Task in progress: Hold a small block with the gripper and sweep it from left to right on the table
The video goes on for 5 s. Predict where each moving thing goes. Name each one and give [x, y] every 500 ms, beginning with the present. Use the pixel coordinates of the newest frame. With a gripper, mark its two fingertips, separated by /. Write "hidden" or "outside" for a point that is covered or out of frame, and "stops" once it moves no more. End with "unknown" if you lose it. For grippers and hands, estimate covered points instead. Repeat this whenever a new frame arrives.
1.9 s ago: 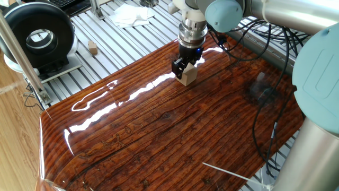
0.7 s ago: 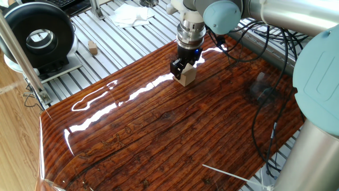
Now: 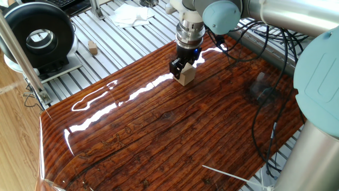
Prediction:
gripper: [182, 74]/[182, 74] [181, 74]/[181, 74] [180, 74]/[180, 74] [180, 74]/[180, 74] [178, 76]/[179, 75] [178, 76]/[178, 76] [178, 76]/[178, 76] stops

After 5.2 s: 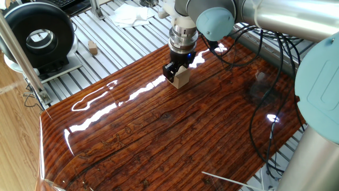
light wooden block: [178, 76] [177, 77] [177, 77] [176, 77] [175, 78] [174, 79] [174, 79] stops
gripper: [175, 78]/[176, 78] [174, 79]/[174, 79] [174, 79]/[174, 79] [173, 80]/[173, 80] [172, 80]/[172, 80] [171, 80]/[171, 80] [170, 81]/[170, 81] [169, 81]/[170, 81] stops

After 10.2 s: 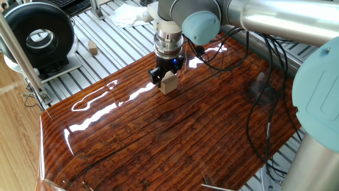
gripper: [162, 84]/[163, 84] [162, 84]/[162, 84] [161, 85]/[162, 85] [160, 85]/[160, 85] [159, 86]/[160, 85] [158, 86]/[159, 86] [158, 87]/[158, 87] stops

